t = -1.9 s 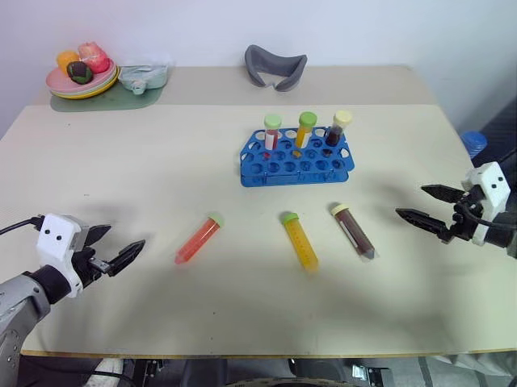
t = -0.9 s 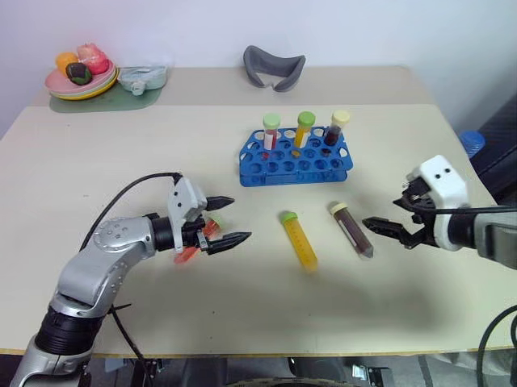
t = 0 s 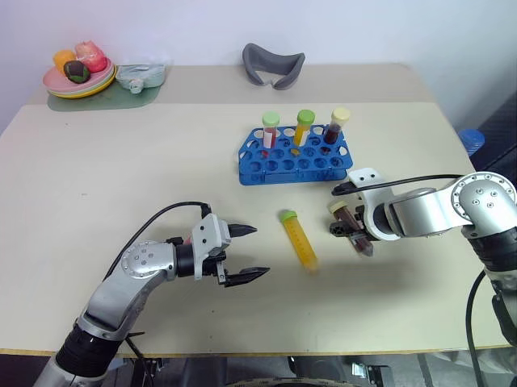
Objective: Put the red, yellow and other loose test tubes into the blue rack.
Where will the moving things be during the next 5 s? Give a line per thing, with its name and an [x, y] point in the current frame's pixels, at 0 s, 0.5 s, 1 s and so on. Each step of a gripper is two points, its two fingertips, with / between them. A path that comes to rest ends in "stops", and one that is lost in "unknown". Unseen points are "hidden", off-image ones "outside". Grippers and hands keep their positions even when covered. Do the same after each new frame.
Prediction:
dark brown test tube with cream cap: [353, 231] [351, 231] [343, 166] [346, 147] [346, 139] [342, 152] stops
yellow test tube with green cap: [301, 241] [301, 241] [301, 241] [301, 241] [301, 241] [301, 241] [301, 241] [306, 238] [316, 234] stops
left gripper: [258, 230]/[270, 268] [256, 230]/[269, 270] [246, 213]/[264, 249] [249, 188]/[271, 221] [251, 173]/[276, 204] [249, 177]/[273, 208] [238, 182]/[260, 211] [235, 192]/[255, 222] [236, 194]/[256, 225] [238, 193]/[258, 224] [240, 196]/[260, 227]
right gripper: [332, 231]/[364, 214] [338, 223]/[352, 218] [330, 159]/[346, 153] [336, 138]/[354, 135] [338, 128]/[358, 127] [328, 117]/[370, 115] [315, 214]/[342, 187] [296, 229]/[326, 213] [292, 230]/[328, 216] [301, 228]/[321, 220] [293, 233]/[321, 220]

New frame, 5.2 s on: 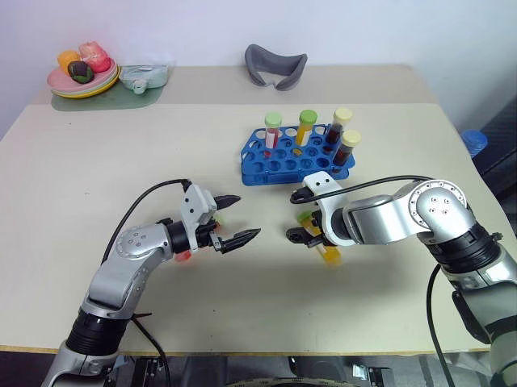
yellow test tube with green cap: [320, 239] [321, 239] [318, 221] [301, 155] [308, 128] [306, 138] [304, 148] [303, 156] [303, 156] [303, 156] [308, 156]
red test tube with light green cap: [199, 239] [199, 239] [199, 239] [199, 239] [199, 239] [197, 238] [196, 238] [195, 238] [195, 238] [195, 238] [213, 182]
left gripper: [241, 198]/[261, 229] [243, 198]/[263, 230] [240, 198]/[260, 229] [226, 189]/[249, 217] [214, 169]/[241, 192] [215, 172]/[242, 194] [216, 174]/[243, 196] [215, 180]/[242, 202] [200, 201]/[227, 223] [184, 222]/[206, 242] [204, 173]/[224, 188]
right gripper: [288, 235]/[322, 220] [301, 239]/[328, 223] [308, 220]/[323, 213] [290, 154]/[309, 149] [299, 123]/[320, 120] [295, 119]/[323, 113] [290, 114]/[327, 106] [286, 131]/[325, 115] [283, 217]/[302, 176] [277, 241]/[291, 197] [280, 232]/[298, 192]

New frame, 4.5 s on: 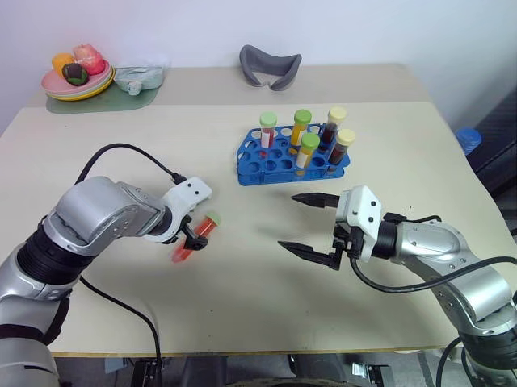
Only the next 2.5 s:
yellow test tube with green cap: [303, 156] [308, 156] [313, 156] stops
red test tube with light green cap: [195, 238] [213, 182] [232, 126] [271, 127] [288, 143] [287, 145]
left gripper: [184, 222]/[206, 242] [204, 173]/[224, 188] [223, 124]/[242, 135] [262, 129]/[279, 137] [279, 145]/[295, 150] [278, 147]/[294, 152]
right gripper: [277, 241]/[291, 197] [280, 232]/[298, 192] [283, 222]/[305, 186] [289, 211]/[316, 185] [297, 205]/[327, 183] [296, 202]/[327, 180]

